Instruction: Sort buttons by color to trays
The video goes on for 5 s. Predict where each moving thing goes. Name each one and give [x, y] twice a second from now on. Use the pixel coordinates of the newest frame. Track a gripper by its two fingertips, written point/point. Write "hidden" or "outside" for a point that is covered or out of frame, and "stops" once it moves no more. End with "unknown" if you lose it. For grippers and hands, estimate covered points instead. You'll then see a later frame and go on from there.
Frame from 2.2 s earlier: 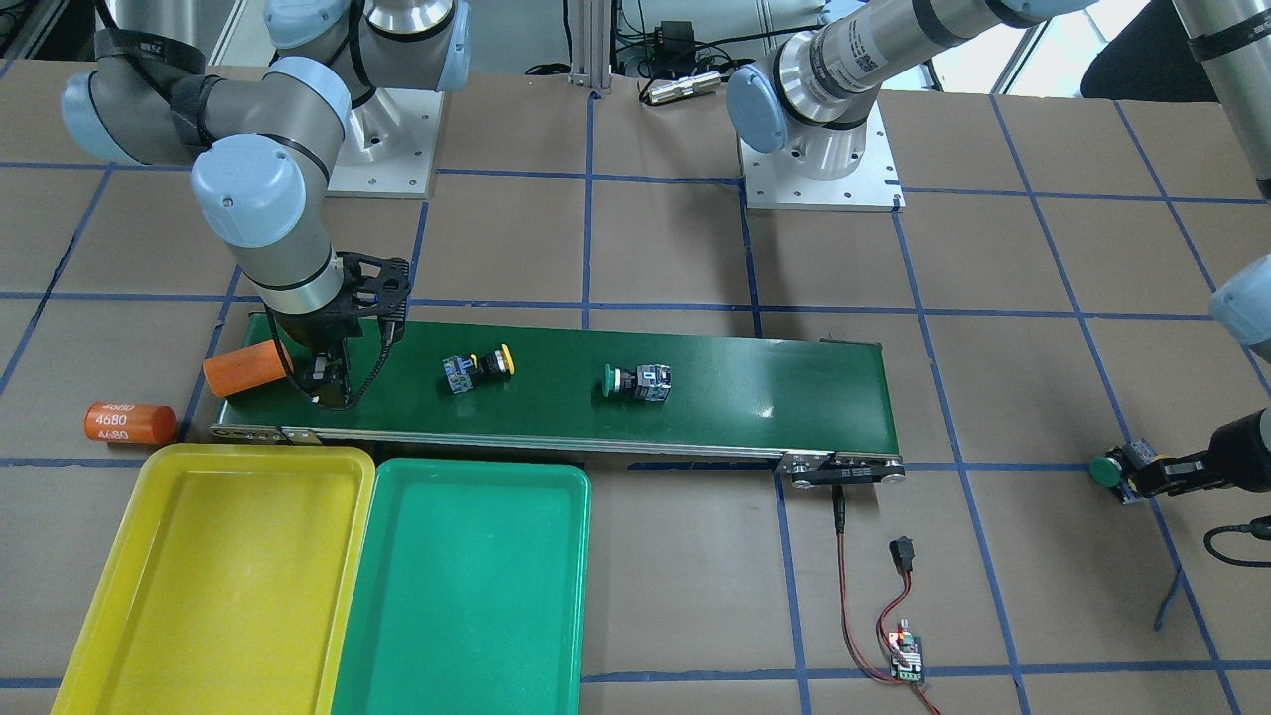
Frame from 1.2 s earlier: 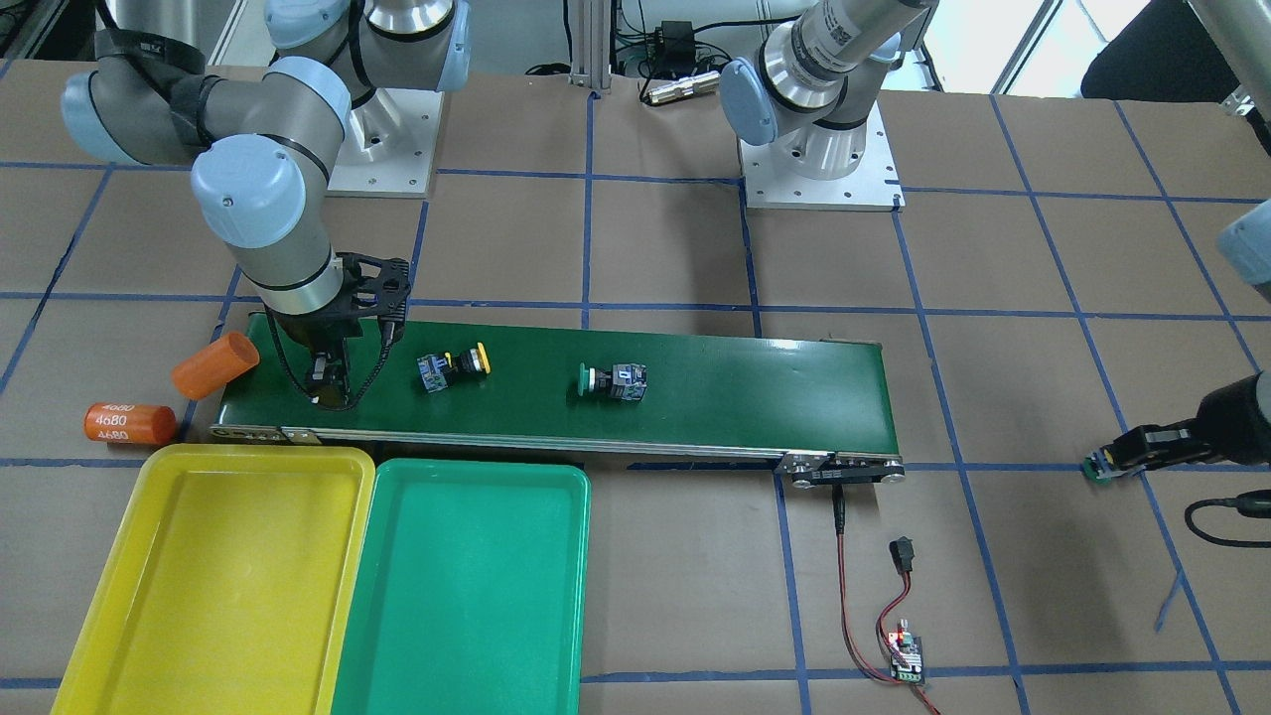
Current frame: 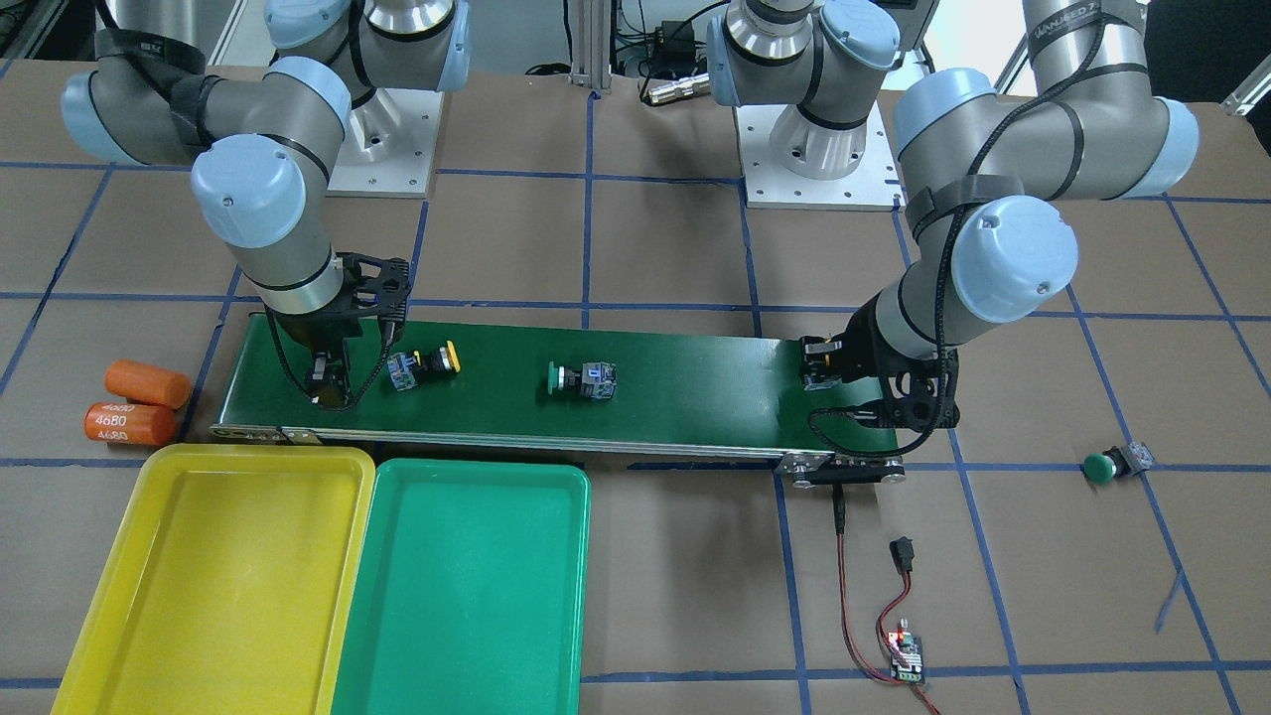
yellow push button: [423, 365] [410, 364] [397, 363] [384, 362] [372, 376] [360, 396] [334, 441] [288, 525] [283, 537] stops
green push button: [582, 379] [569, 379] [555, 378] [541, 377] [528, 377] [515, 376] [502, 375] [489, 375] [476, 375] [464, 374] [452, 373]
yellow push button: [830, 365] [804, 373] [799, 377] [792, 377] [760, 384] [719, 392] [687, 397] [674, 396] [662, 395] [650, 395] [637, 395]
robot's left gripper: [839, 375]/[813, 375] [815, 389]/[788, 387] [812, 399]/[784, 397] [803, 373]/[732, 373] [752, 374]/[680, 372] [759, 373]/[684, 367] [952, 407]/[881, 408] [1097, 411]/[1026, 396] [1163, 444]/[1089, 418] [1171, 472]/[1101, 440] [1146, 486]/[1083, 455]
robot's right gripper: [352, 336]/[346, 400] [352, 336]/[346, 400] [352, 336]/[346, 400] [353, 336]/[346, 400] [353, 349]/[349, 394] [350, 365]/[348, 388] [317, 434]/[312, 459] [281, 502]/[272, 534] [282, 464]/[262, 540] [314, 380]/[300, 450] [372, 340]/[359, 405]

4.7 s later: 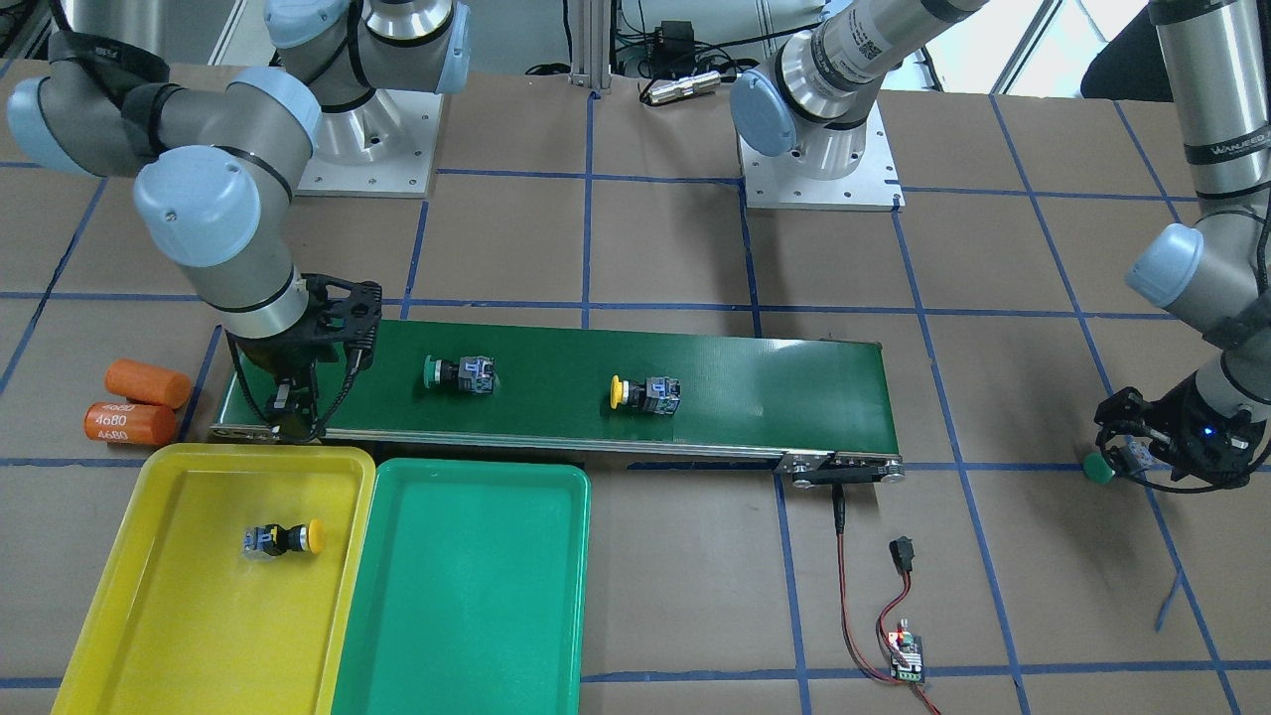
green push button: [459, 373] [446, 372] [433, 371] [420, 371] [406, 371] [393, 372] [380, 373] [368, 373] [388, 416] [410, 460] [431, 505]
yellow push button: [645, 395] [631, 394] [616, 393] [603, 392] [590, 392] [576, 391] [562, 391] [549, 391] [535, 391] [522, 390] [508, 389]
green push button: [1118, 463] [1119, 459] [1107, 452] [986, 430] [865, 408] [811, 399] [788, 395] [765, 391] [751, 389] [737, 387] [723, 385]
robot's left gripper: [1159, 479]/[1092, 447] [1133, 484]/[1088, 462] [1108, 460]/[1078, 444] [992, 434]/[959, 420] [872, 407]/[839, 405] [801, 391]/[770, 396] [808, 385]/[757, 398] [820, 363]/[747, 377] [810, 279]/[724, 290] [832, 217]/[741, 228] [865, 210]/[771, 218]
robot's right gripper: [341, 353]/[329, 420] [382, 335]/[370, 399] [388, 338]/[375, 400] [388, 340]/[375, 402] [388, 340]/[375, 402] [389, 340]/[375, 402] [387, 351]/[376, 401] [380, 372]/[376, 394] [371, 438]/[367, 462] [397, 483]/[394, 509] [404, 479]/[401, 517]

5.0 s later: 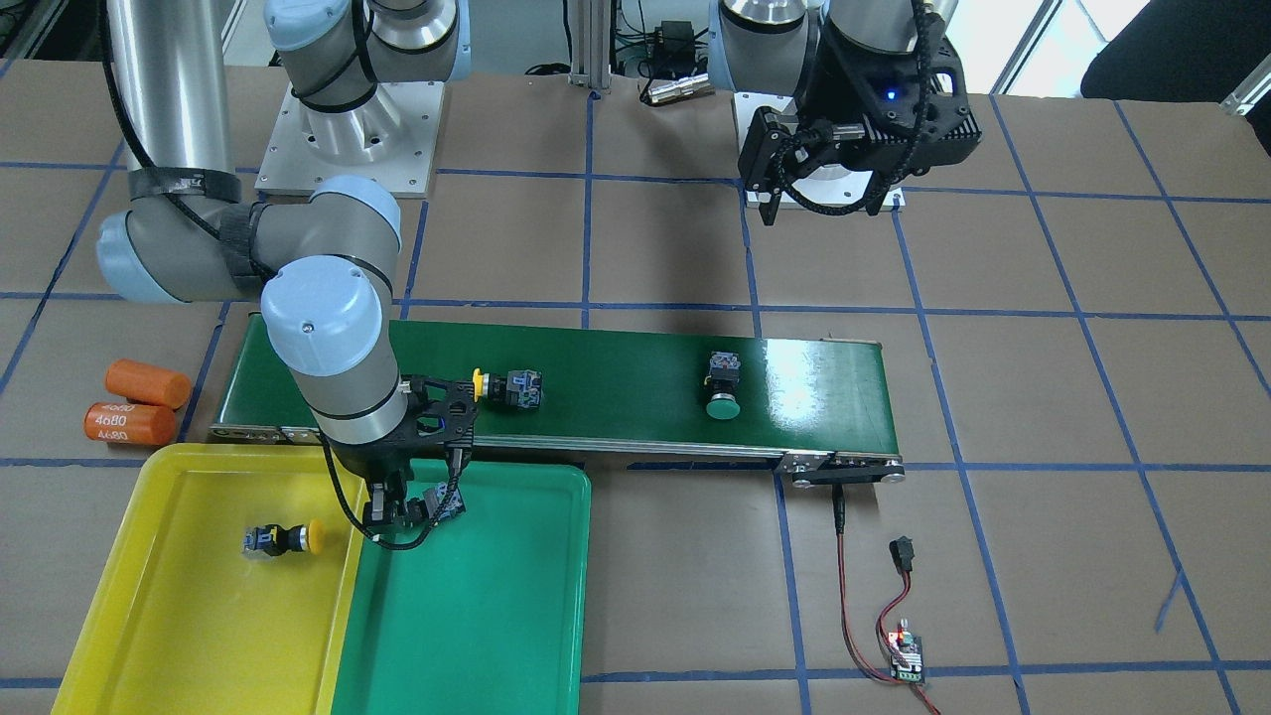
yellow push button: [508, 389] [492, 388] [477, 387] [462, 387] [446, 386] [432, 385] [420, 384] [404, 382] [387, 381] [371, 381] [356, 380]
green push button: [723, 385] [708, 385] [693, 385] [679, 383] [664, 383] [651, 383] [638, 382] [623, 381] [607, 379] [592, 379] [576, 378]
robot's left gripper: [865, 210]/[771, 218] [884, 212]/[789, 218] [902, 207]/[806, 215] [924, 205]/[829, 215] [951, 210]/[858, 222] [946, 203]/[853, 215] [944, 200]/[851, 212] stops
robot's right gripper: [404, 479]/[401, 517] [387, 443]/[379, 515] [360, 389]/[347, 457] [346, 354]/[330, 418] [352, 349]/[339, 411] stops

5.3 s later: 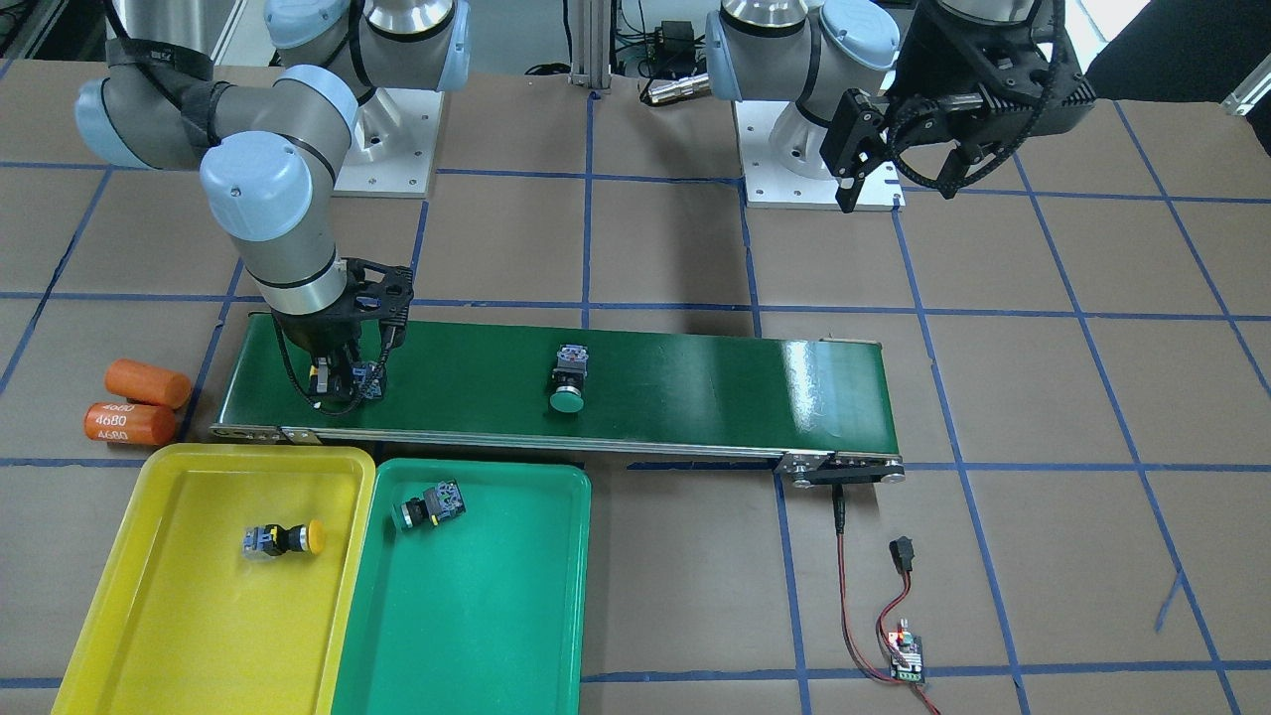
yellow push button: [347, 379] [299, 427] [251, 474] [205, 520] stops
green push button: [568, 377] [553, 377] [539, 376] [524, 375] [509, 375] [495, 375] [483, 374] [471, 373] [456, 373] [441, 372] [425, 371]
robot's right gripper: [355, 370]/[350, 398] [335, 390]/[332, 412] [265, 458]/[260, 483] [199, 480]/[190, 517] [196, 445]/[177, 518] [228, 392]/[217, 465] [301, 353]/[281, 423] [333, 350]/[283, 410] [345, 362]/[266, 395] [350, 370]/[269, 386] [349, 376]/[268, 382]

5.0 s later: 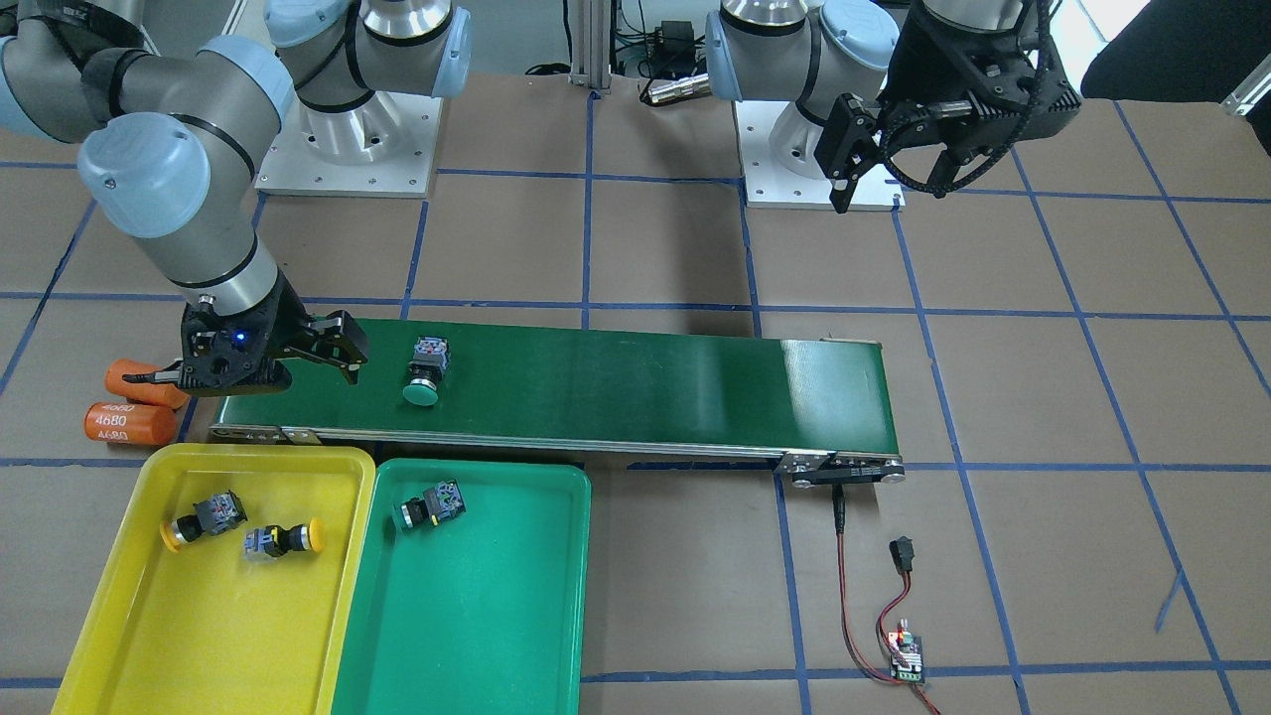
green push button: [425, 371] [410, 371] [396, 370] [381, 369] [372, 369] [364, 375] [366, 417] [369, 459] [381, 500] [438, 535] [481, 560]
robot's right gripper: [349, 376]/[268, 382] [355, 375]/[274, 381] [367, 373]/[287, 380] [394, 363]/[317, 372] [401, 355]/[327, 364] [400, 355]/[333, 364] [379, 361]/[345, 365] [362, 393]/[324, 397] [411, 490]/[371, 496] [479, 512]/[426, 515] [471, 471]/[381, 473]

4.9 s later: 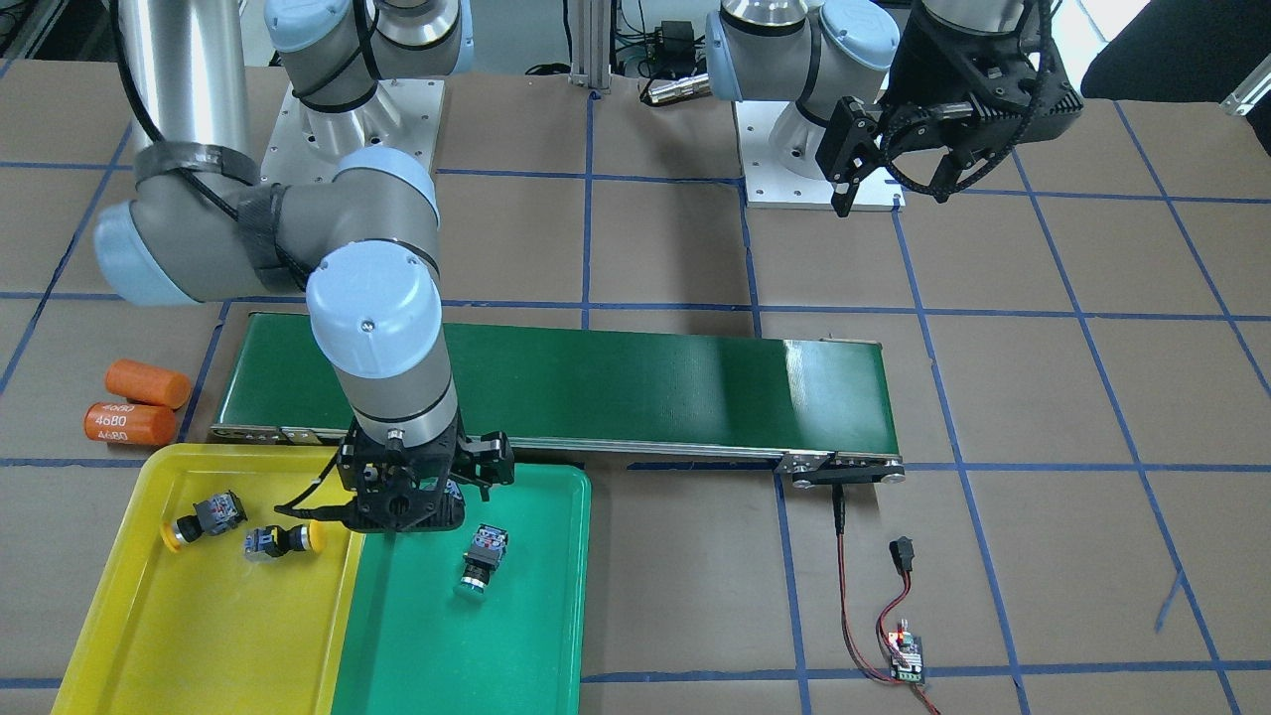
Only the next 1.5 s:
robot's right gripper: [482, 492]/[396, 496] [413, 376]/[313, 374] [373, 219]/[266, 212] [383, 199]/[276, 199]

